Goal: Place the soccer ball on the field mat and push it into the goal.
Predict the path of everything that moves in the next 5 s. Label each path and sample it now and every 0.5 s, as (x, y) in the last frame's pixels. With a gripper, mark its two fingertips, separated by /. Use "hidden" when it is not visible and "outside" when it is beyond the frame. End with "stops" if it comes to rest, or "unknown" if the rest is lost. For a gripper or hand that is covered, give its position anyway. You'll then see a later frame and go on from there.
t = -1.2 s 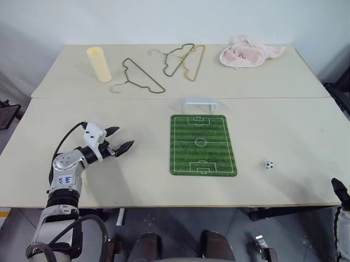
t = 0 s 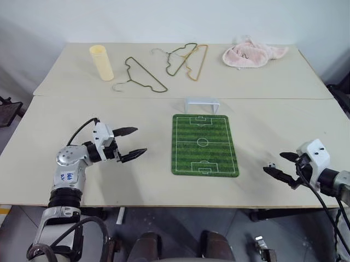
small black-and-white soccer ball: (271, 166) (270, 163) (246, 158) (208, 159) (201, 166) (203, 167) (205, 164) (205, 164) (204, 163) (203, 143) (203, 109)
left gripper: (147, 148)/(138, 129) (144, 151)/(135, 132) (146, 157)/(138, 135) (145, 169)/(139, 144) (141, 175)/(133, 150) (145, 168)/(136, 143) (148, 164)/(139, 140) (149, 163)/(140, 139) (150, 163)/(142, 138) (150, 159)/(143, 134) (149, 152)/(141, 129)
right gripper: (263, 168)/(279, 154) (260, 168)/(271, 157) (239, 161)/(243, 154) (203, 163)/(204, 155) (197, 170)/(197, 161) (197, 173)/(196, 160) (196, 169)/(195, 156) (196, 161)/(195, 150) (204, 171)/(203, 169) (204, 142)/(204, 139) (227, 121)/(228, 117)

